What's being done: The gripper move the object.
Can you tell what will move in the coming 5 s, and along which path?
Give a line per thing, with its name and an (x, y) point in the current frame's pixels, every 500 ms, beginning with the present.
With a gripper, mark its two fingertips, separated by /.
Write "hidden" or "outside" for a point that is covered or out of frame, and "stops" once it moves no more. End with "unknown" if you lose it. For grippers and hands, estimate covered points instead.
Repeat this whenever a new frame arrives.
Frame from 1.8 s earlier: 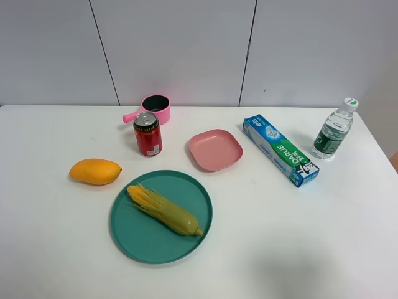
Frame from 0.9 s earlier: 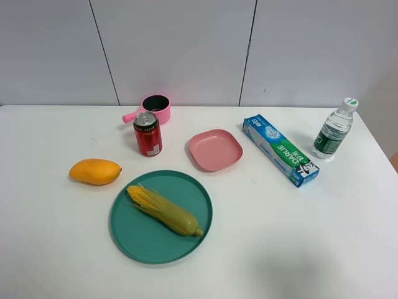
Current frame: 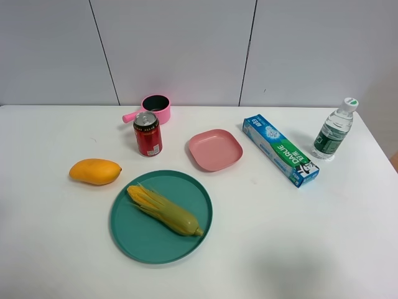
yellow-orange mango: (95, 172) (95, 172) (95, 172) (95, 172) (95, 172) (95, 172) (95, 172) (95, 171) (86, 150) (107, 127) (182, 121)
black robot gripper: outside (36, 131)/(42, 123) (50, 143)/(58, 137) (66, 156)/(72, 151) (80, 170)/(85, 161) (92, 181)/(96, 163) (98, 184)/(100, 162) (94, 188)/(99, 163) (87, 169)/(91, 143) (111, 148)/(113, 119) (184, 144)/(184, 114)

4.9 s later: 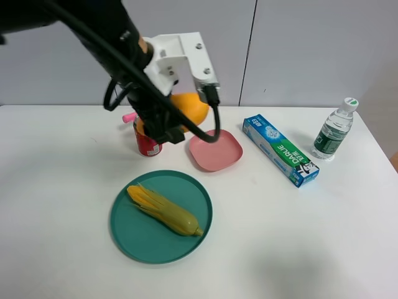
yellow-orange mango: (173, 115) (224, 153) (263, 178) (273, 187) (268, 198) (269, 198) (272, 196) (273, 197) stops
black robot gripper: (176, 138)/(177, 108) (225, 174)/(226, 144) (262, 198)/(262, 168) (271, 207)/(271, 176) (266, 217)/(267, 187) (267, 218)/(268, 186) (270, 216)/(271, 184) (250, 172)/(255, 147) (208, 89)/(221, 79) outside outside

